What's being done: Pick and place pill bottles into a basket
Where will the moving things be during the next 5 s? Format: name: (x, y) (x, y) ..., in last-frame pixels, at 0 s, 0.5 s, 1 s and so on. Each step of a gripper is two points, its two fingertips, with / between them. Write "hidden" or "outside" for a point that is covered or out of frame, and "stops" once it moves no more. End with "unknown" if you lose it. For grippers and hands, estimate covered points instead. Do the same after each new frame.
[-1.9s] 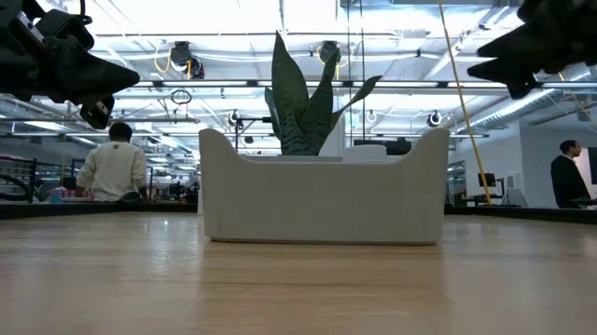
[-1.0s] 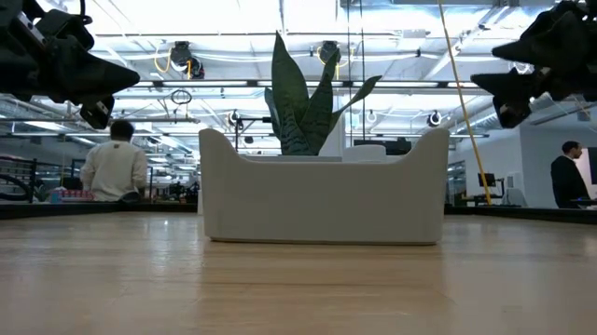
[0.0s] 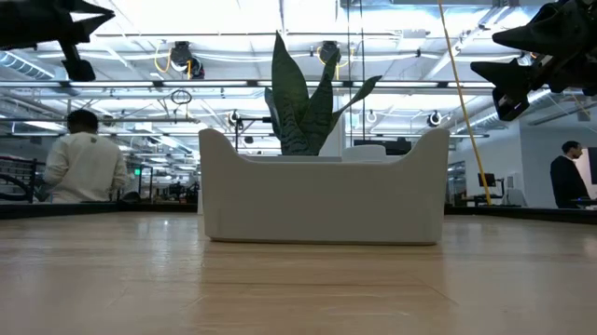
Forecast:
robot's left gripper: (115, 12)/(114, 11) outside outside outside (234, 80)/(231, 84) (230, 141)/(223, 141) (229, 170)/(216, 171) (229, 190)/(215, 194) (228, 200)/(214, 204) (219, 213)/(207, 217) (220, 193)/(214, 195)

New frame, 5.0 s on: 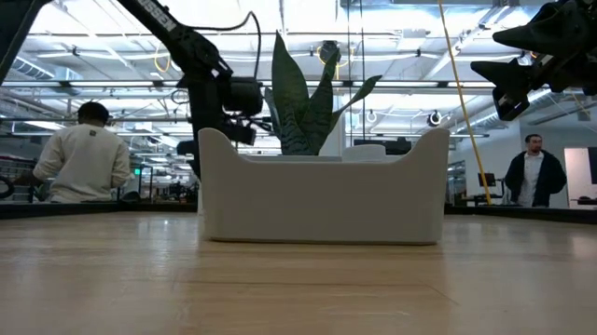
white pill bottle: hidden (220, 131) (225, 50) hidden hidden hidden hidden hidden hidden hidden hidden
robot's left gripper: (220, 193)/(214, 195) (214, 142)/(215, 140) (228, 65)/(233, 49) outside outside outside outside outside stops
robot's right gripper: (494, 37)/(476, 62) (494, 37)/(476, 62) (485, 40)/(469, 57) outside/(480, 15) outside/(501, 22) (471, 5)/(463, 30) outside outside outside outside outside

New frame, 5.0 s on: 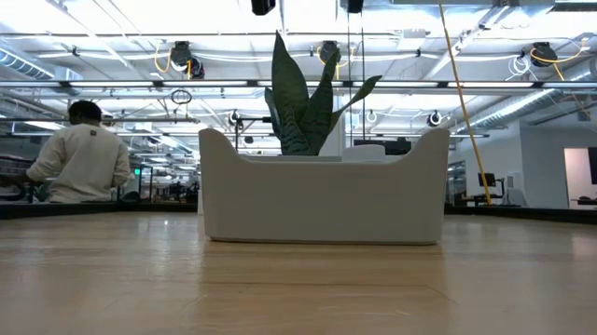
white pill bottle: hidden hidden hidden (327, 5) (299, 27) (274, 68) (264, 116) (262, 146) (261, 166) (261, 179) (264, 186)
robot's left gripper: outside outside outside outside outside (128, 1)/outside (113, 3)/outside (112, 15)/(109, 12) stops
robot's right gripper: outside outside outside outside outside (273, 32)/(275, 51) (264, 80)/(269, 95) (262, 108)/(268, 119) (263, 127)/(270, 138) (263, 128)/(271, 139) (263, 129)/(272, 142)

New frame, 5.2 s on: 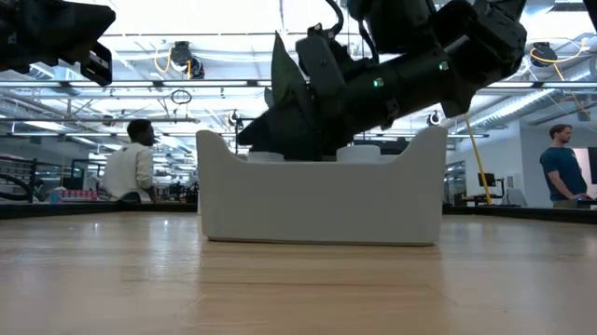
robot's left gripper: (112, 15)/(108, 12) (111, 10)/(108, 7) (111, 10)/(108, 7) (114, 12)/(110, 9) (118, 16)/(115, 14) (124, 23)/(121, 21) (120, 5)/(117, 1) outside outside outside (179, 69)/(180, 69)
robot's right gripper: (263, 121)/(271, 135) (278, 54)/(281, 64) (331, 46)/(331, 46) (424, 69)/(424, 69) (449, 85)/(449, 85) (464, 99)/(464, 99) (460, 92)/(460, 92) (459, 79)/(459, 79) stops

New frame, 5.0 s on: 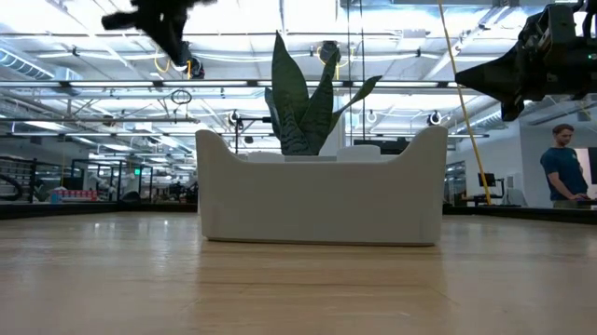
robot's left gripper: (179, 69)/(180, 69) (195, 127)/(199, 126) (198, 163)/(225, 158) (199, 180)/(227, 177) (194, 180)/(220, 178) (189, 189)/(213, 188) (195, 189)/(216, 187) (198, 189)/(213, 188) (201, 173)/(207, 172) (210, 146)/(217, 143) (206, 174)/(232, 167)

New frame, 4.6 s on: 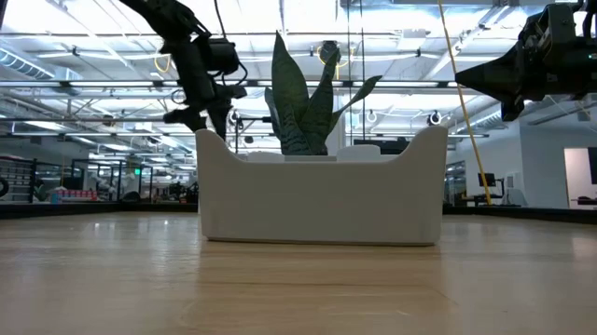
robot's left gripper: (212, 147)/(225, 143) (205, 178)/(232, 171) (201, 185)/(226, 181) (211, 183)/(218, 182) (213, 193)/(205, 194) (202, 208)/(194, 212) (184, 198)/(187, 203) (227, 168)/(223, 172) (239, 180)/(237, 181) (242, 193)/(241, 197) (227, 189)/(228, 193)

